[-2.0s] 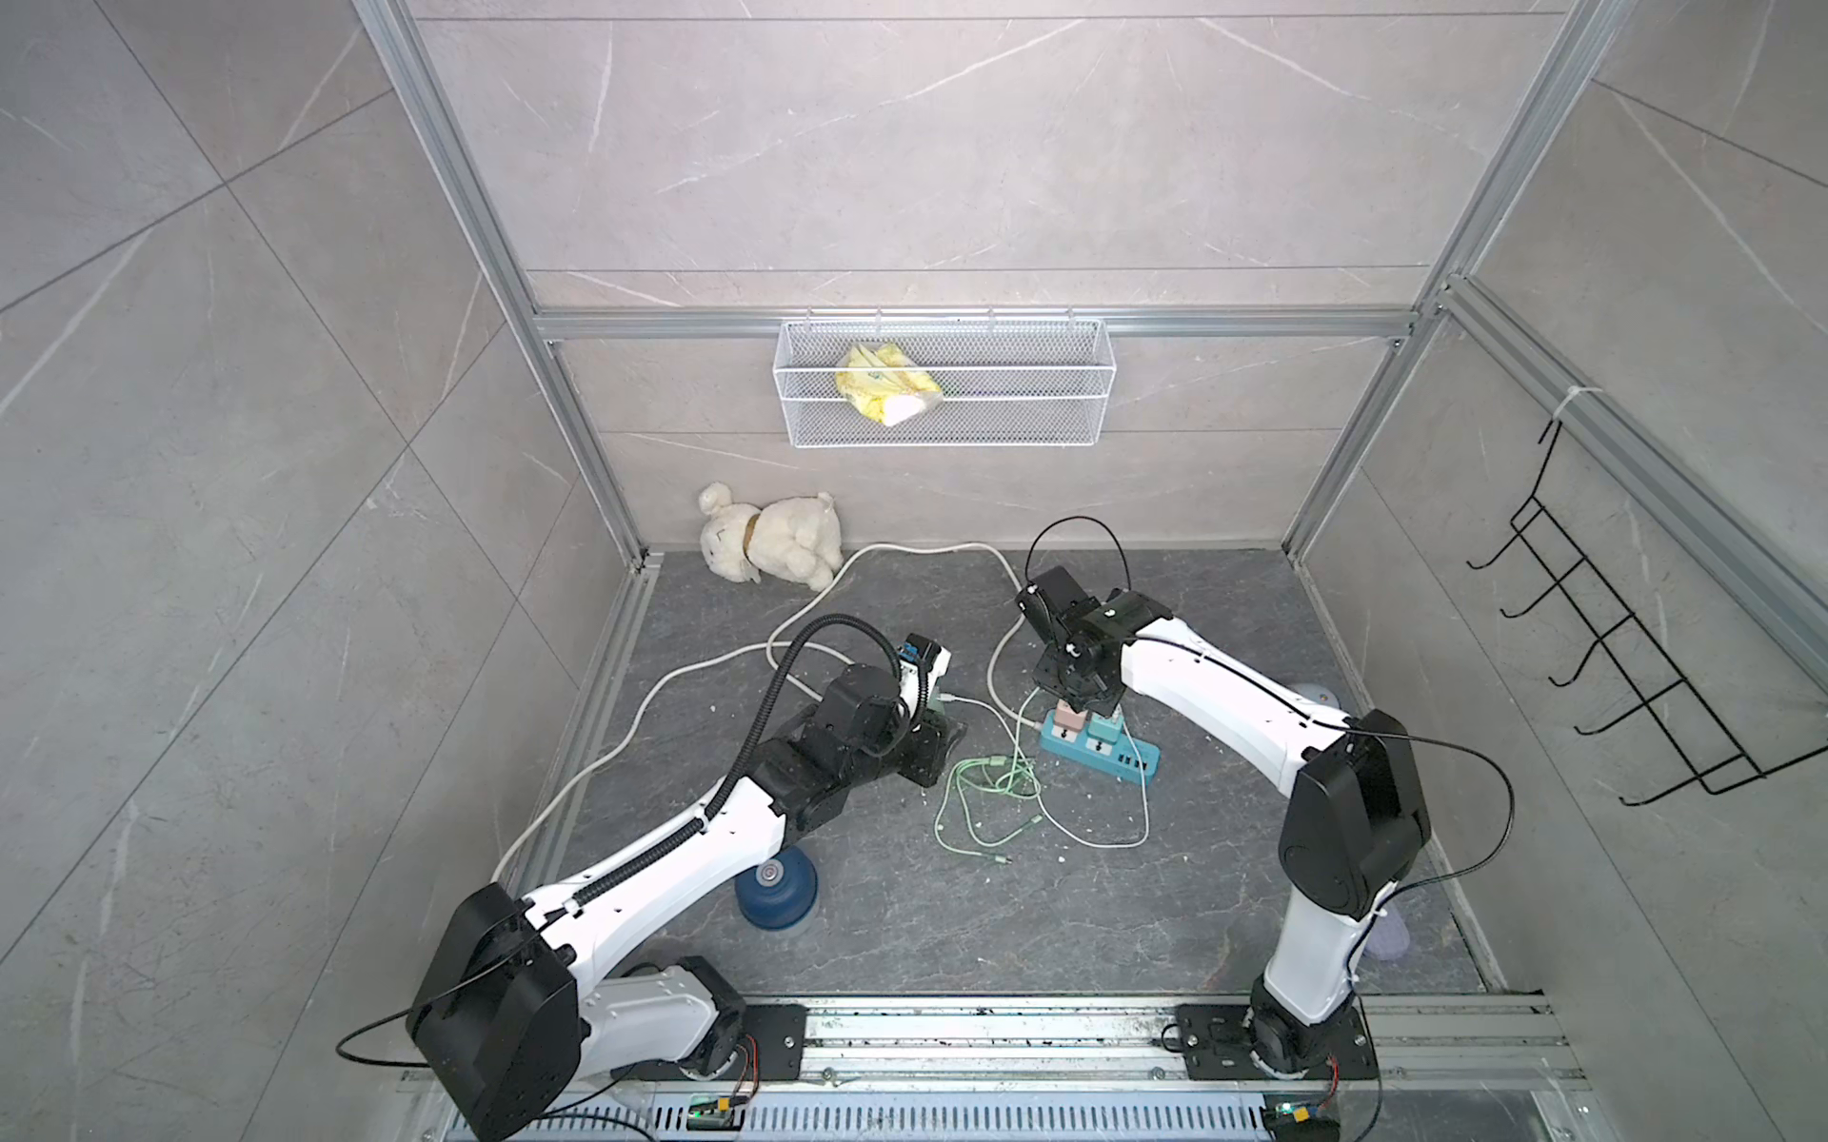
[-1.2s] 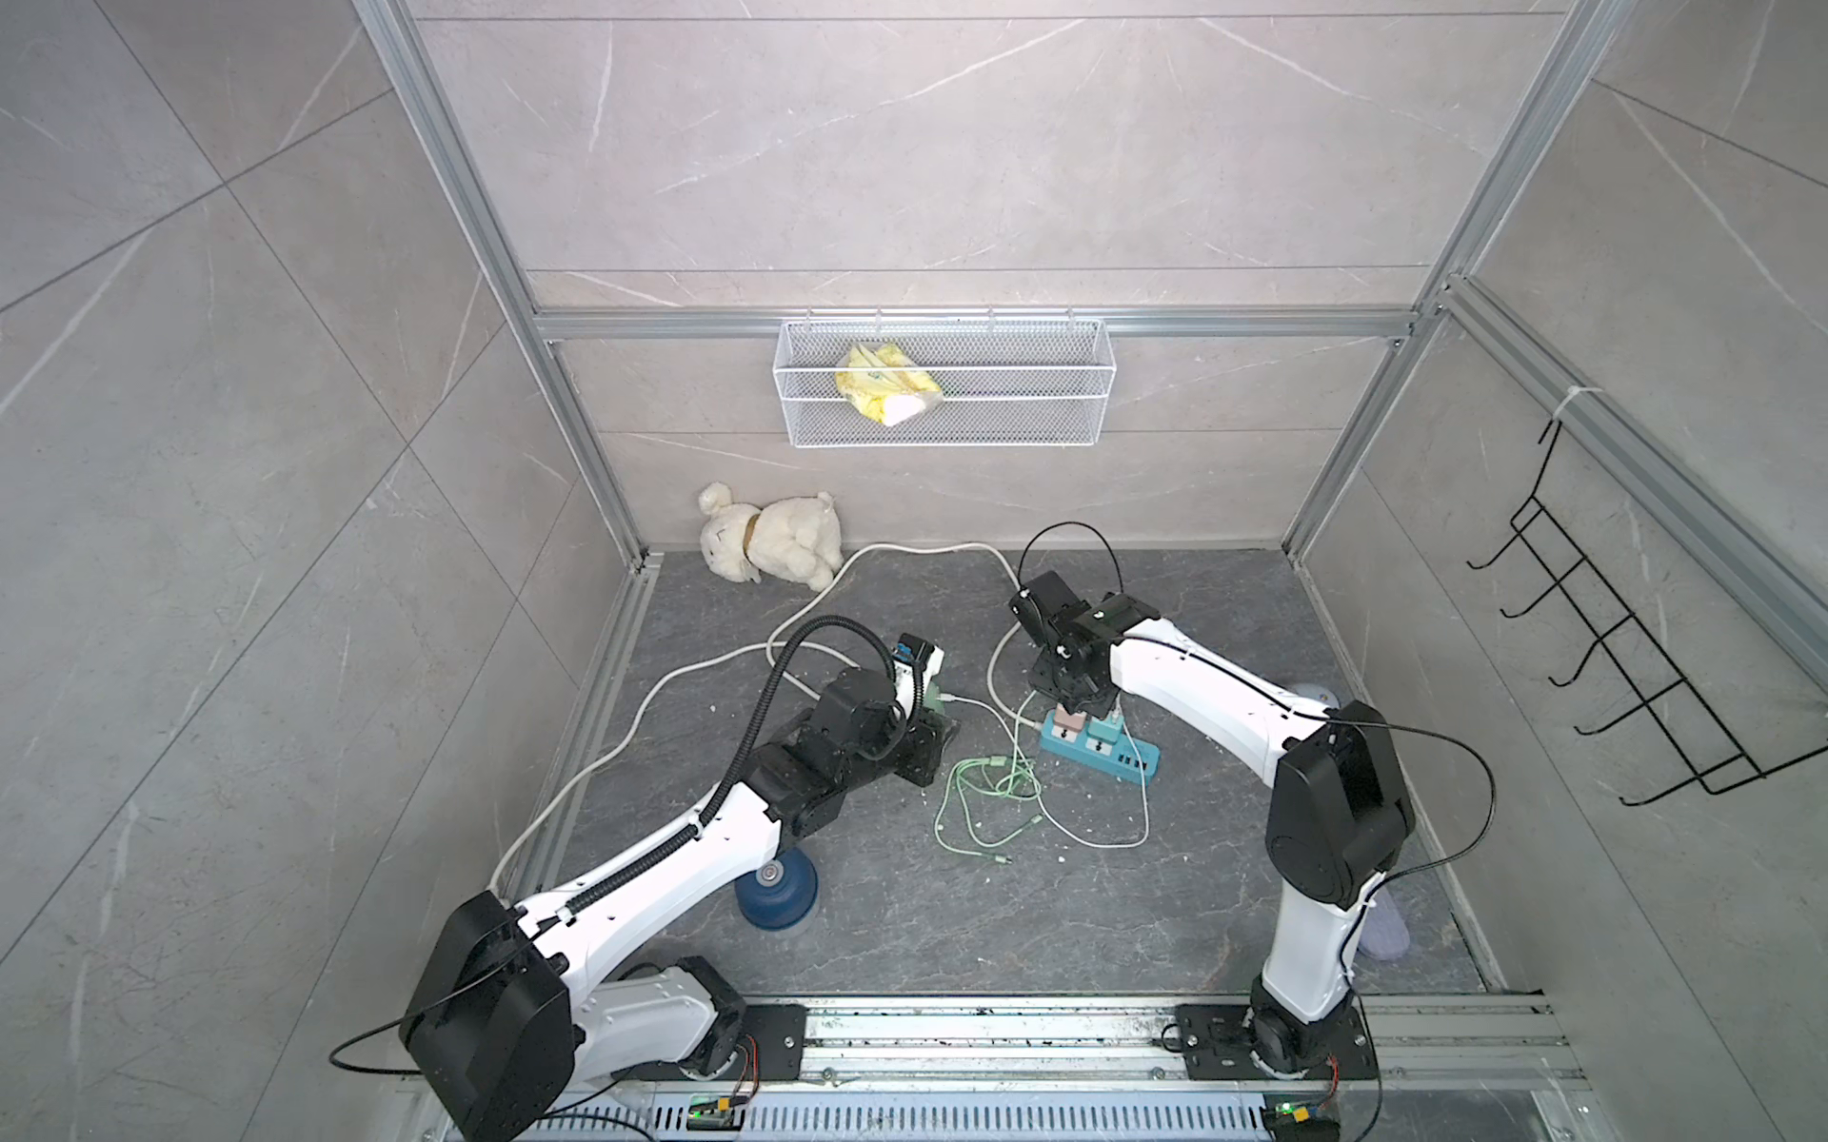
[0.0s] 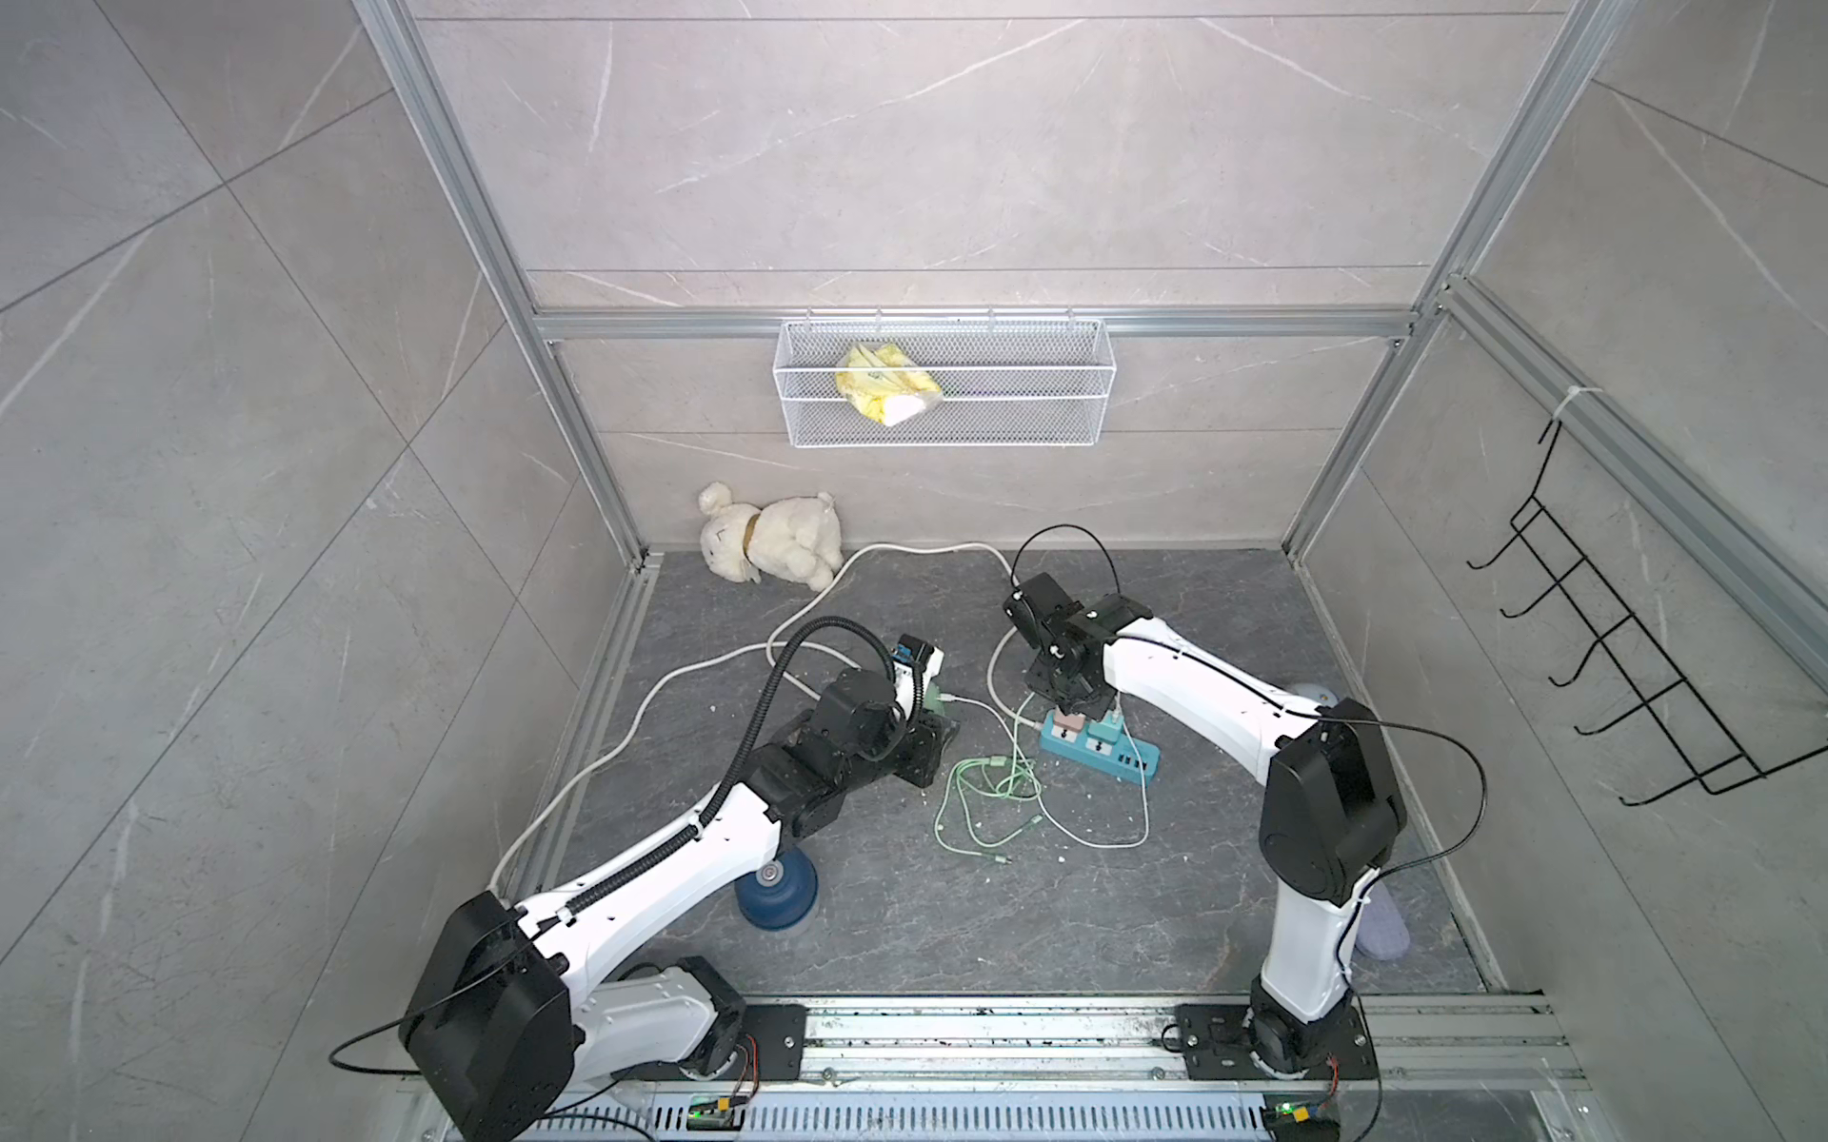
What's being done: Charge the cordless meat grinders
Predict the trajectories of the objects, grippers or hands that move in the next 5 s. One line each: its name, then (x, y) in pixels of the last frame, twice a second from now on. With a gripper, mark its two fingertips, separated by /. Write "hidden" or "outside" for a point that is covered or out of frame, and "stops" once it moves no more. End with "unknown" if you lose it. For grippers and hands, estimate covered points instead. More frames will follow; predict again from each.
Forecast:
light green charging cable: (988, 797) (988, 797) (988, 797) (988, 797) (988, 797) (988, 795) (990, 783) (998, 798) (1000, 827) stops
robot's left gripper: (934, 716)/(958, 727) (934, 716)/(957, 727) (930, 717)/(954, 727) (930, 717)/(954, 727) (930, 715)/(954, 726) (928, 715)/(952, 725) (935, 707)/(958, 719) (969, 699)/(983, 720) (1017, 728)/(1021, 761) (1020, 741)/(1021, 758) (1020, 731)/(1021, 736)
robot's right gripper: (1070, 692)/(1072, 693) (1068, 691)/(1071, 693) (1068, 690)/(1070, 691) (1068, 690)/(1071, 691) (1070, 693)/(1073, 694) (1071, 688)/(1074, 689) (1038, 670)/(1040, 669) (1036, 716)/(1036, 714) (1027, 735)/(1027, 732) (1016, 735)/(1016, 732) (1012, 761)/(1023, 706)

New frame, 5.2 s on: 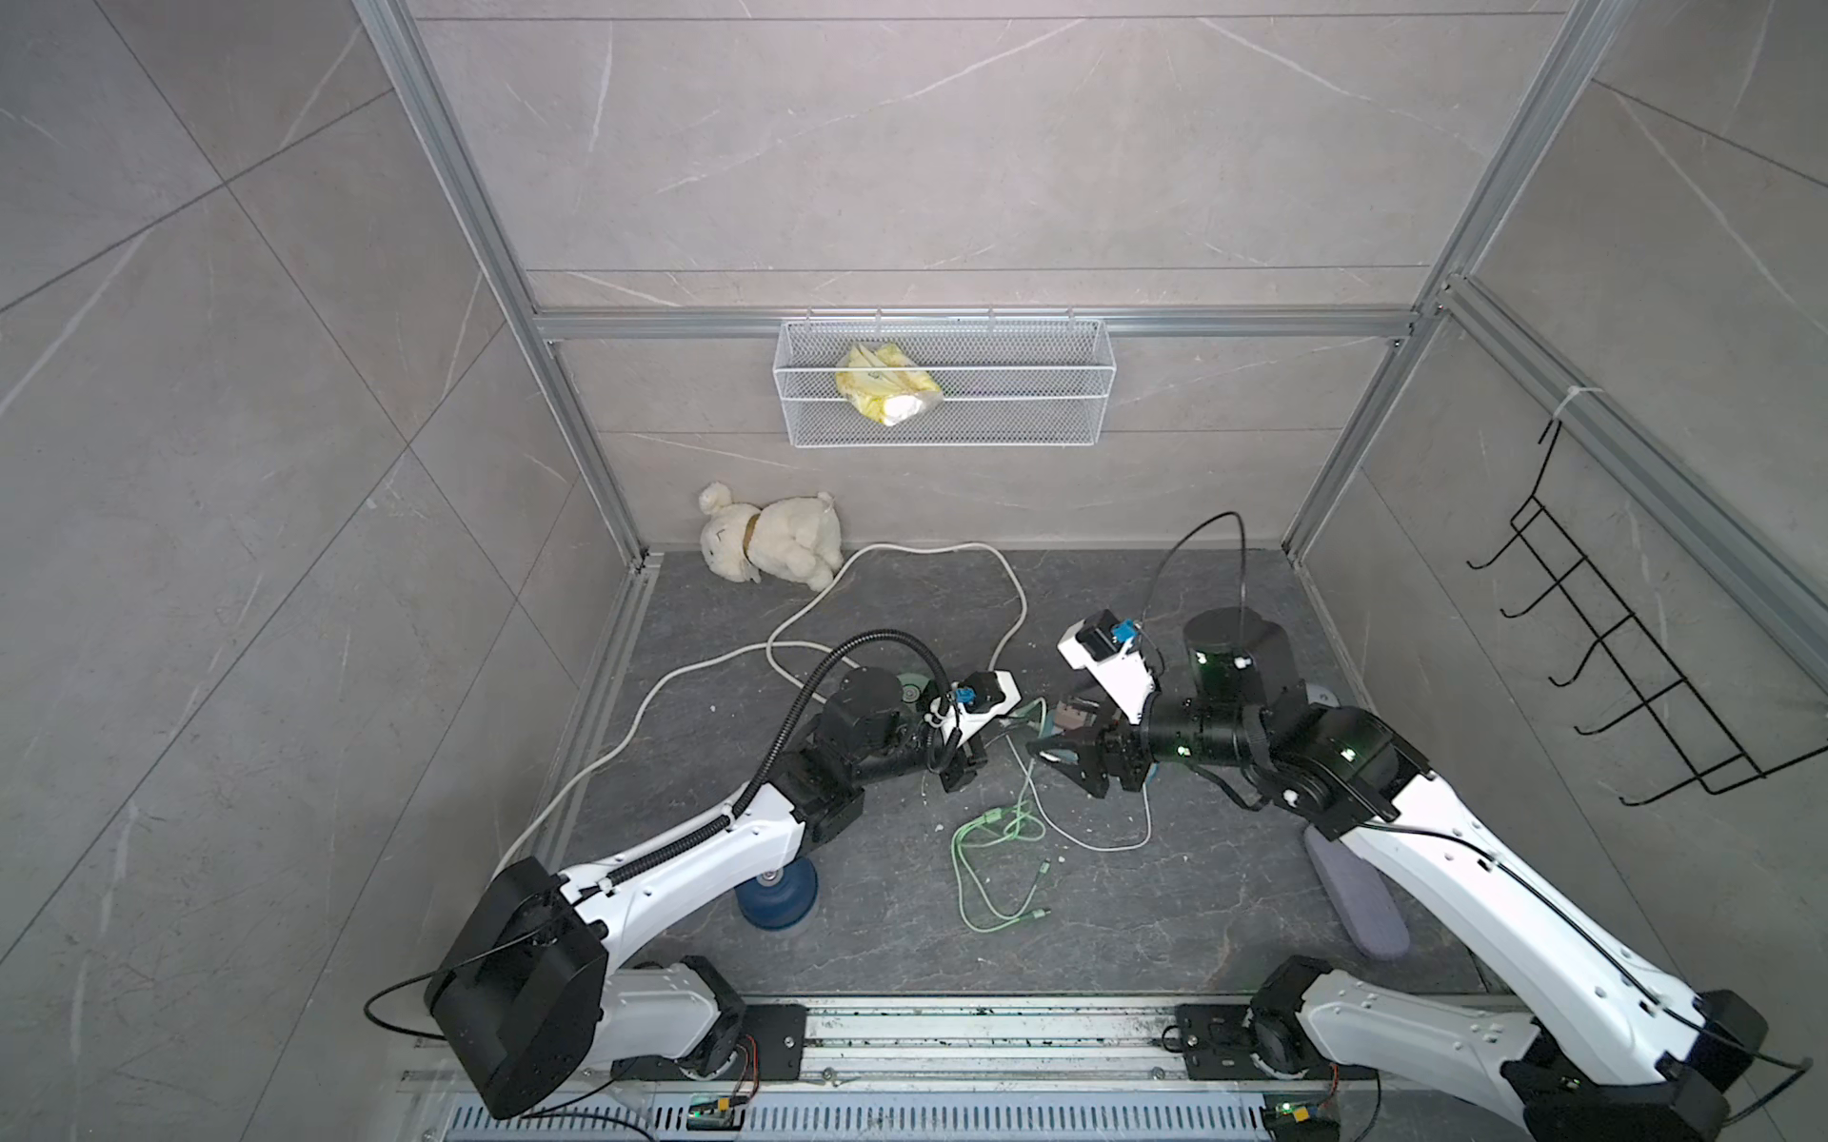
robot's left gripper: (1023, 715)/(1025, 720) (1032, 702)/(1034, 707) (1040, 695)/(1043, 700) (1044, 696)/(1046, 700) (1040, 698)/(1042, 703) (1009, 713)/(1028, 751) (996, 767)/(1018, 818) (1042, 782)/(1056, 809) (1045, 793)/(1046, 795) (1030, 799)/(1031, 800) (1025, 792)/(1026, 793)
robot's right gripper: (1029, 747)/(1058, 698) (1055, 673)/(1087, 687) (1043, 692)/(1062, 707) (1036, 694)/(1046, 703) (1040, 699)/(1042, 702) (1039, 697)/(1042, 699) (1041, 698)/(1043, 700) (1040, 695)/(1042, 697) (1061, 682)/(1064, 684) (1073, 695)/(1077, 695) (1076, 700)/(1080, 701)

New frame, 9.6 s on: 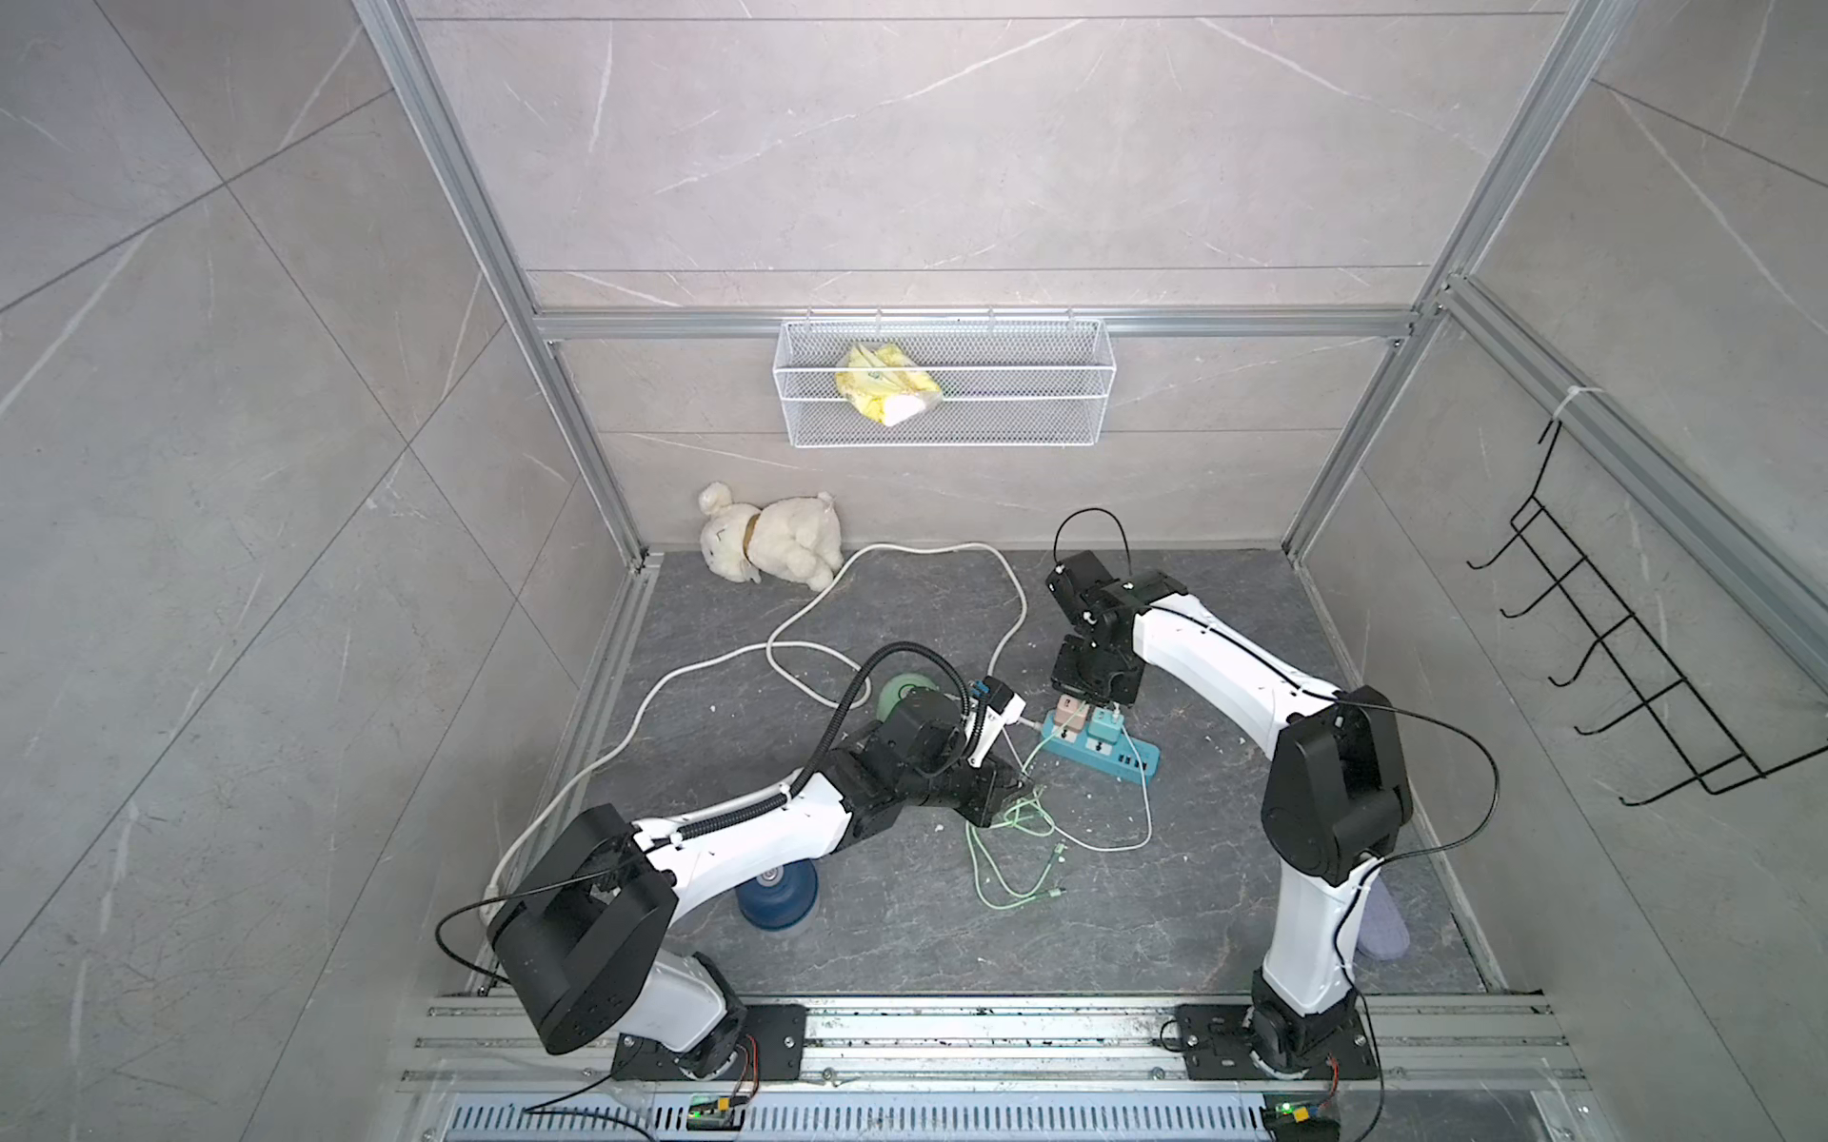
robot's left gripper: (1031, 787)/(1032, 787) (1032, 785)/(1033, 786) (1031, 787)/(1032, 788) (1031, 787)/(1032, 788) (1013, 780)/(1044, 797) (974, 791)/(1007, 806) (919, 854)/(957, 849) (804, 767)/(836, 747) (781, 770)/(813, 750) stops
robot's right gripper: (1084, 697)/(1088, 698) (1083, 697)/(1086, 699) (1080, 702)/(1096, 706) (1067, 680)/(1103, 689) (1066, 627)/(1114, 639) (1118, 629)/(1166, 631) (1073, 713)/(1110, 706) (980, 930)/(1003, 907) (979, 911)/(994, 900) (978, 899)/(989, 893) (981, 895)/(981, 895)

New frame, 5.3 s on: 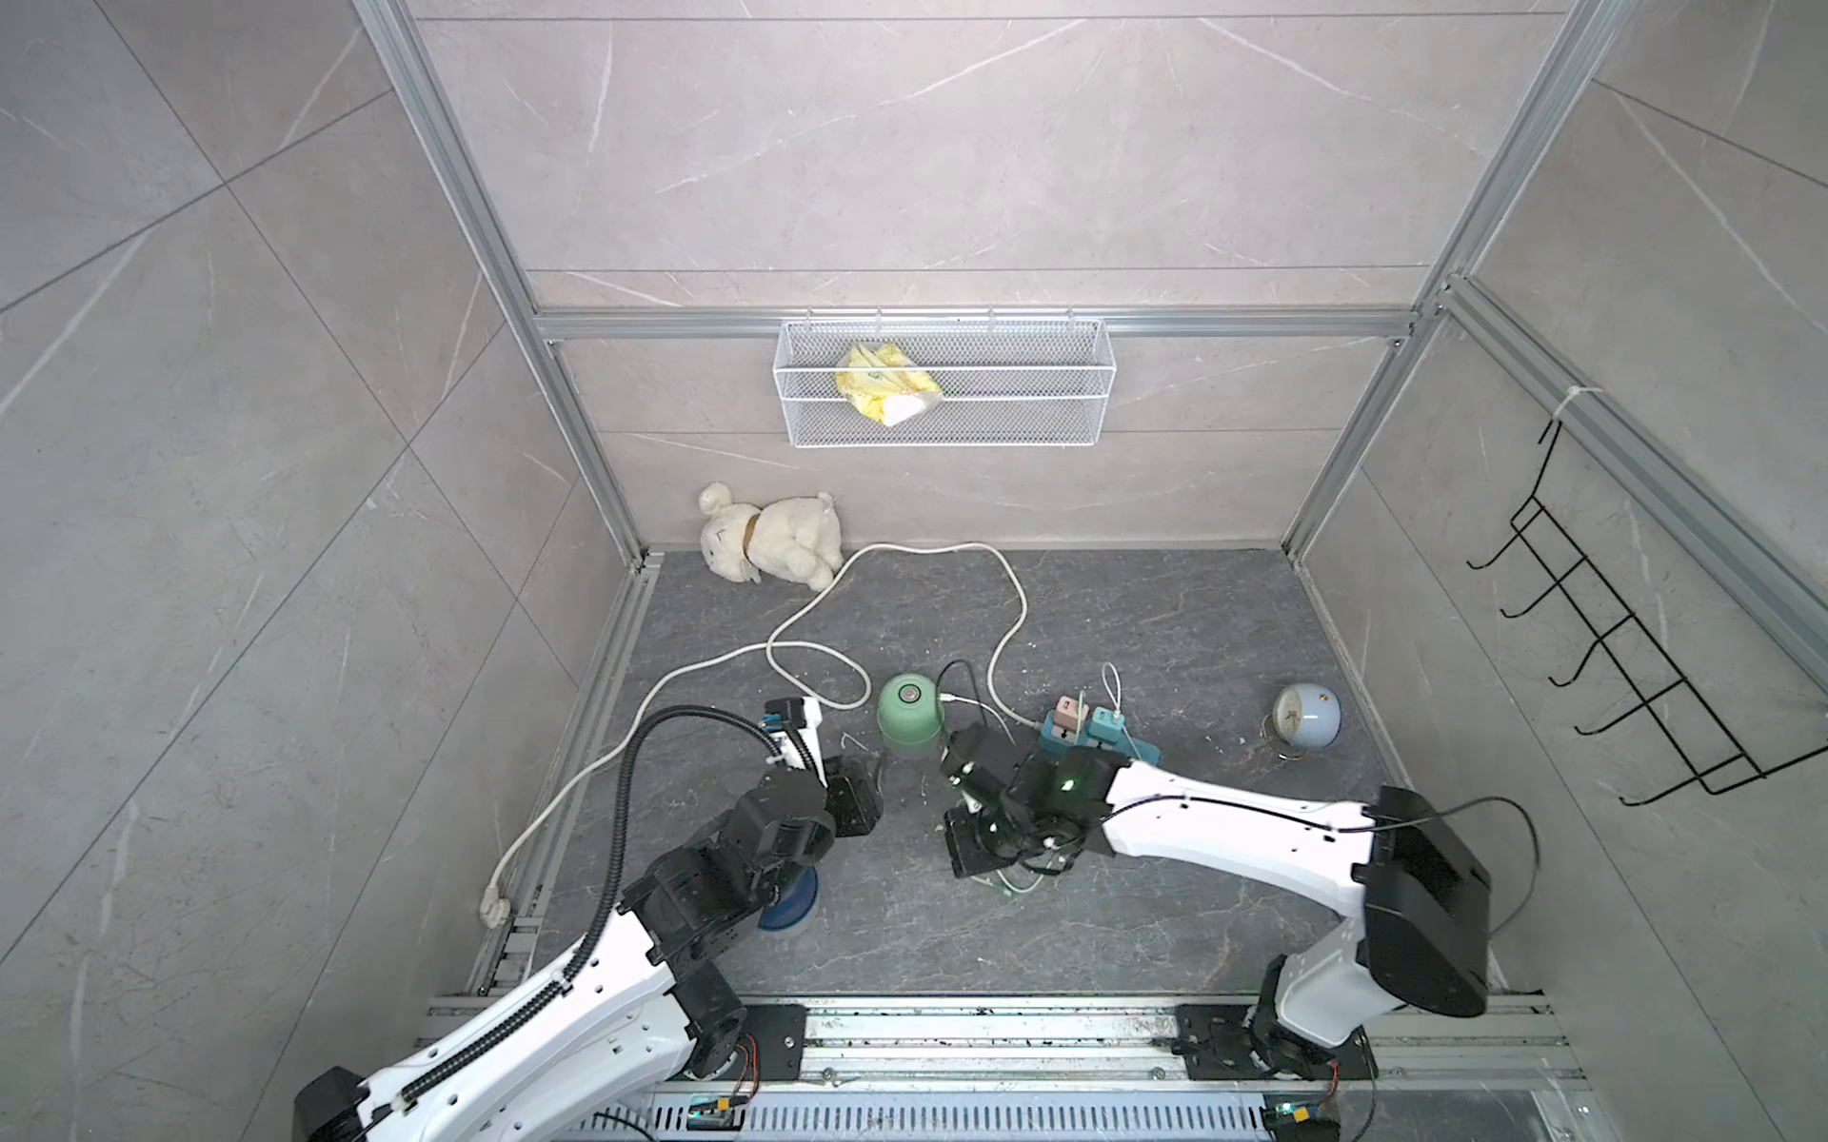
light green charging cable: (1020, 837) (997, 817) (988, 794) (990, 789) (993, 788) (1002, 800) (1008, 817) (1015, 829) (1034, 839) stops
robot's left gripper: (845, 758)/(882, 753) (925, 766)/(953, 788) (984, 781)/(1007, 819) (988, 793)/(1004, 825) (994, 806)/(998, 813) (984, 797)/(986, 801) (974, 837)/(974, 843) stops
robot's right gripper: (955, 853)/(956, 852) (948, 801)/(949, 801) (949, 771)/(949, 771) (956, 745)/(957, 745) (962, 739)/(962, 740) (1042, 719)/(1068, 711) (1044, 802)/(1045, 739) (1009, 831)/(999, 793) (995, 818)/(995, 817) (1009, 823)/(1009, 822) (1020, 817)/(1020, 816)

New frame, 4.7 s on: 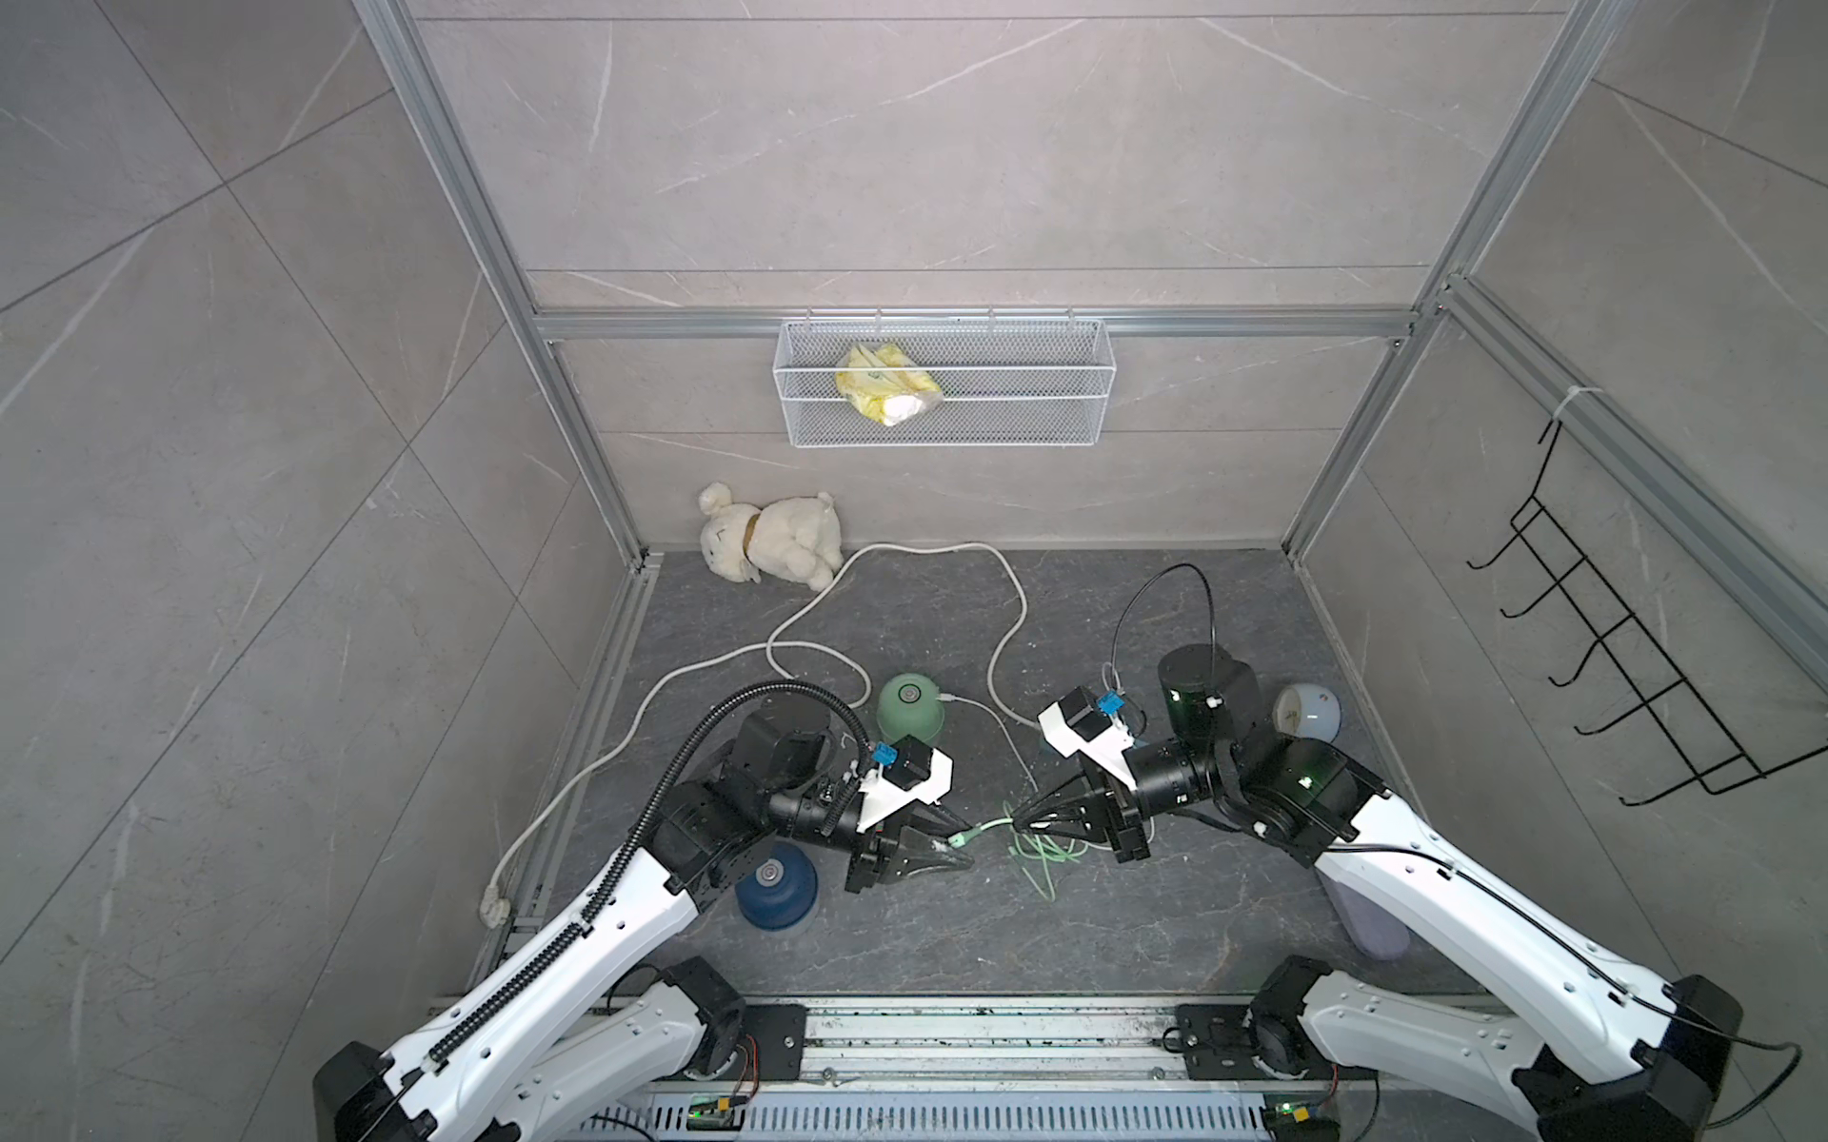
blue cordless meat grinder: (774, 885) (774, 885) (774, 885) (774, 885) (774, 885) (774, 885) (774, 885) (774, 885) (774, 885) (782, 880) (817, 851)
robot's left gripper: (972, 835)/(969, 863) (970, 841)/(970, 846) (977, 838)/(977, 842) (980, 834)/(979, 839) (978, 827)/(977, 842) (828, 802)/(884, 804) (723, 881)/(806, 844) (734, 888)/(808, 837) (742, 912)/(808, 852) (753, 912)/(809, 860) (803, 875)/(854, 821)

